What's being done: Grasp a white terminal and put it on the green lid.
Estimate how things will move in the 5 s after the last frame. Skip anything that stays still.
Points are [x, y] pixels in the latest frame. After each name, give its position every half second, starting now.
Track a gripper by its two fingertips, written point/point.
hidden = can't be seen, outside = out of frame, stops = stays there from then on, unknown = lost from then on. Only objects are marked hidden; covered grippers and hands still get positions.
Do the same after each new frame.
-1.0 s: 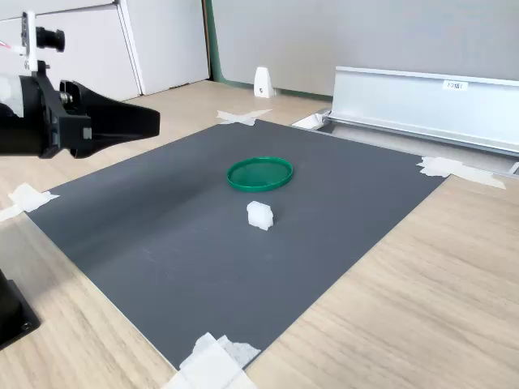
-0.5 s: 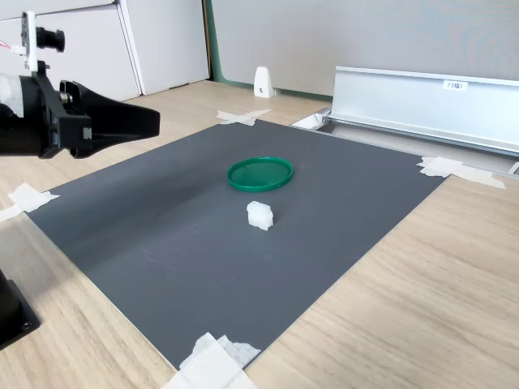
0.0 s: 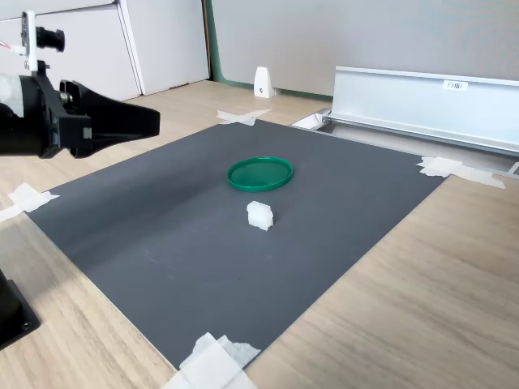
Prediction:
black robot gripper: [157, 122]/[160, 125] [156, 96]/[158, 99] [154, 83]/[157, 84] [149, 97]/[163, 100] [147, 133]/[184, 141] [162, 158]/[208, 169] [189, 175]/[235, 188] [215, 192]/[262, 207] [224, 196]/[271, 211] [227, 197]/[274, 211] [232, 203]/[279, 218]

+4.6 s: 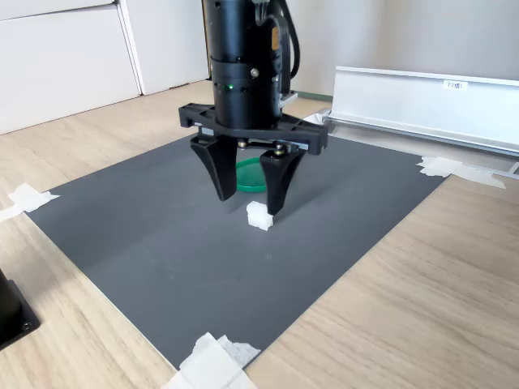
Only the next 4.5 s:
white terminal: [259, 216] [259, 216] [259, 216] [262, 214] [258, 185] [256, 158] [257, 164] [261, 164] stops
black robot gripper: [228, 197]/[275, 211] [233, 204]/[280, 219] [238, 211]/[285, 227] [245, 213]/[275, 222] [242, 183]/[271, 189] [242, 159]/[267, 162] [241, 165]/[271, 168] [257, 139]/[294, 139] outside [159, 35]/[162, 36]

